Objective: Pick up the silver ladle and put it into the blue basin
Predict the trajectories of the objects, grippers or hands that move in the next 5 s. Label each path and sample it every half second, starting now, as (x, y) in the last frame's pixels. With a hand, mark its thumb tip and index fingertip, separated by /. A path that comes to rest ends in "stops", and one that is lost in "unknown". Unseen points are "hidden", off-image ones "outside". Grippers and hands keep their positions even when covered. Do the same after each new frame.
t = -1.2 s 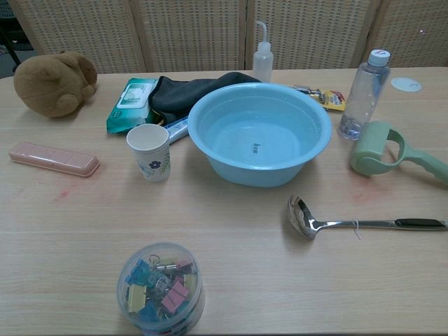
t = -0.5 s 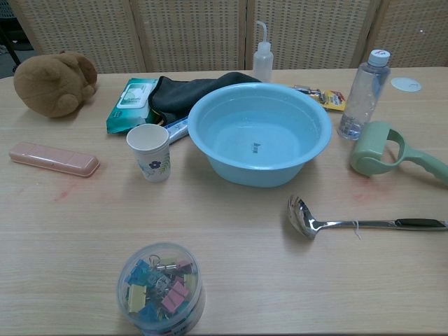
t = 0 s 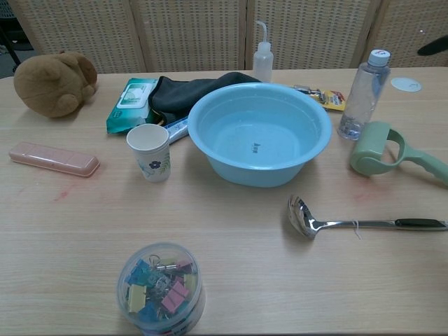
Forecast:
silver ladle: (360, 222) (360, 222) (360, 222) (360, 222) (360, 222) (360, 222) (360, 222) (360, 221) (355, 225) (357, 204) (358, 167)
right robot hand: (418, 52)/(447, 10) (402, 201)/(376, 153) (393, 219)/(382, 187) (397, 223)/(393, 198) (403, 228)/(397, 206) (408, 231)/(401, 211) (409, 231)/(404, 218) (407, 228)/(403, 218) (410, 224)/(405, 215) (424, 203)/(418, 193) (436, 166)/(429, 155)

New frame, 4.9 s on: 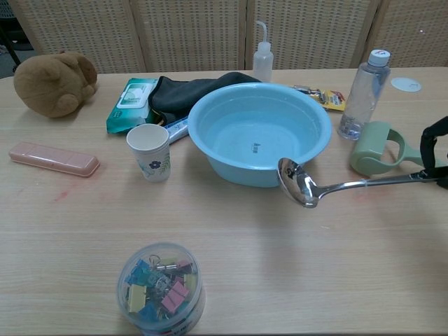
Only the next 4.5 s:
silver ladle: (361, 183) (349, 105) (336, 51) (324, 65) (306, 77) (302, 90) (307, 110) (313, 123) (316, 126) (309, 120)
right robot hand: (437, 182)/(430, 172) (428, 99)/(422, 88) (401, 35)/(397, 24) (376, 50)/(372, 40) (347, 59)/(342, 49) (338, 69)/(332, 60) (339, 91)/(333, 83) (351, 107)/(345, 99) (360, 107)/(353, 98) (354, 96)/(348, 87)

